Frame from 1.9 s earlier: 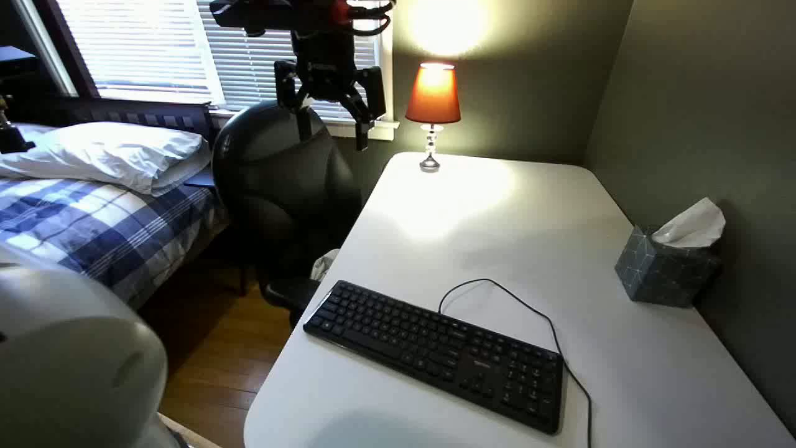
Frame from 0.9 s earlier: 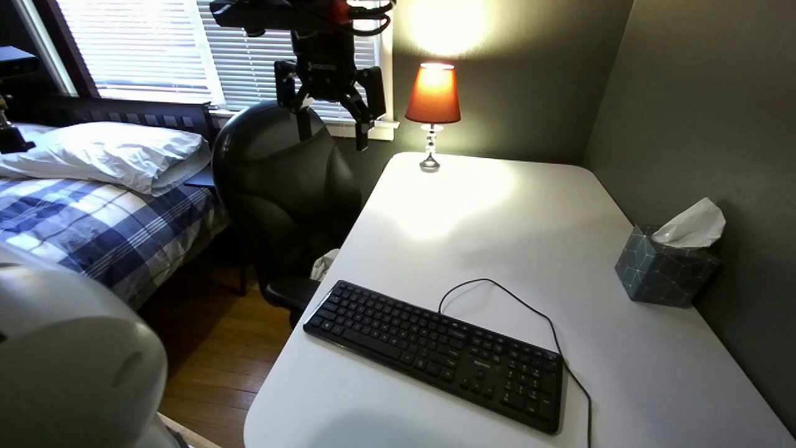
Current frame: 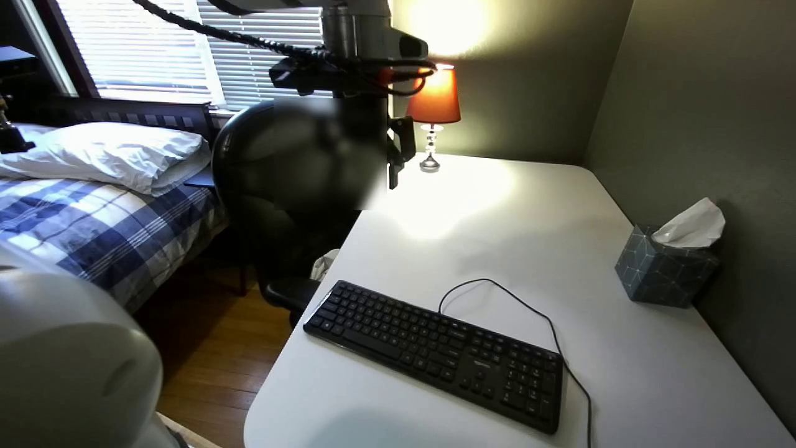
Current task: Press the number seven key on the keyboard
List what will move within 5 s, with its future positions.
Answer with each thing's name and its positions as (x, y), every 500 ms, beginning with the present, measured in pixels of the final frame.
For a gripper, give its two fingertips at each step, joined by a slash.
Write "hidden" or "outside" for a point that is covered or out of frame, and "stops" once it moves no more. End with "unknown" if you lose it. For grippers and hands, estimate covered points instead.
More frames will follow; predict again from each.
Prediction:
gripper: (394, 188)/(344, 181) (404, 230)/(357, 222) (411, 262)/(367, 252) (412, 262)/(368, 252) (412, 280)/(368, 268) (398, 300)/(376, 294) (389, 303)/(388, 302) (394, 302)/(394, 302) stops

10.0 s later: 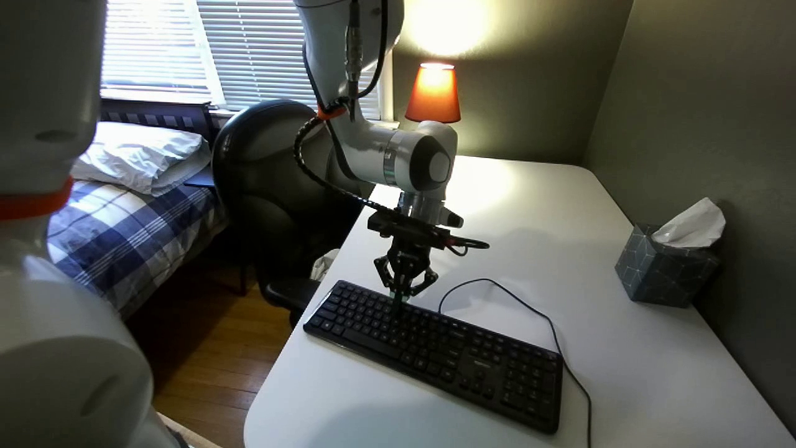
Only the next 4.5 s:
gripper: (398, 312)/(397, 312) (398, 312)/(398, 312) (398, 310)/(398, 310) (404, 310)/(392, 306) (415, 308)/(380, 297) (420, 299)/(379, 287) (421, 293)/(378, 281) (420, 289)/(377, 277) (420, 283)/(376, 272) (419, 277)/(375, 265)

